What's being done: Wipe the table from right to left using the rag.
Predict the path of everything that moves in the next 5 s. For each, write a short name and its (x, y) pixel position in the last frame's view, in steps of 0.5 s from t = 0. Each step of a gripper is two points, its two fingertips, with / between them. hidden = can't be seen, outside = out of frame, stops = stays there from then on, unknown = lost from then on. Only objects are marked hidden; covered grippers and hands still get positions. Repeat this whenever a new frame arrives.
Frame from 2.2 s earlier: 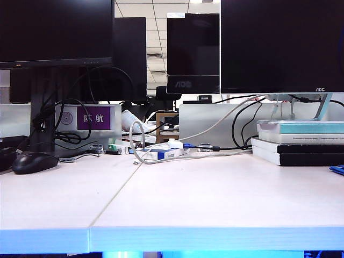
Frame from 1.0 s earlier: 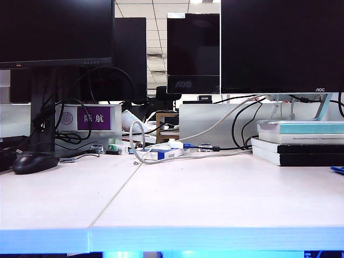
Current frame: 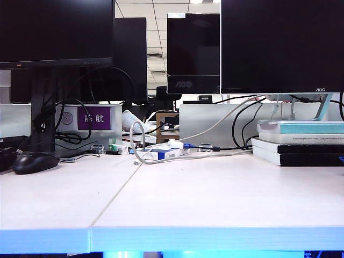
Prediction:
blue rag: (342, 159) hidden hidden (336, 163) (316, 175) (305, 176) (285, 176) (248, 175) (204, 176) (169, 179) (141, 180)
robot's right gripper: outside outside outside outside (333, 181)/(334, 181) (310, 181)/(311, 181) (272, 186)/(273, 186) (231, 189)/(232, 189) (192, 182)/(193, 183) (163, 183)/(164, 184) (138, 178)/(140, 178)

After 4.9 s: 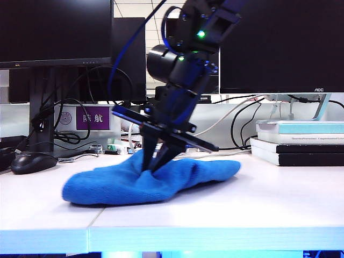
blue rag: (145, 180) (125, 180) (93, 180) (69, 179) (50, 181) (46, 181) (43, 181) (35, 183) (28, 183) (24, 182) (29, 183)
robot's right gripper: (142, 179)/(143, 179) (127, 176)/(128, 177) (97, 174)/(98, 175) (66, 179)/(67, 180) (30, 185)/(31, 186) (24, 182)/(26, 183) (2, 179)/(3, 180) outside outside outside outside

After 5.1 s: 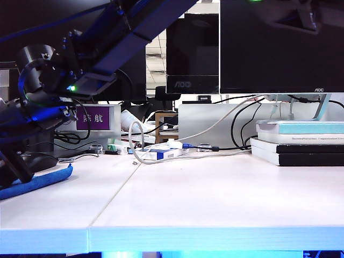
robot's right gripper: outside outside outside outside outside outside outside outside (8, 29)/(8, 30) outside outside

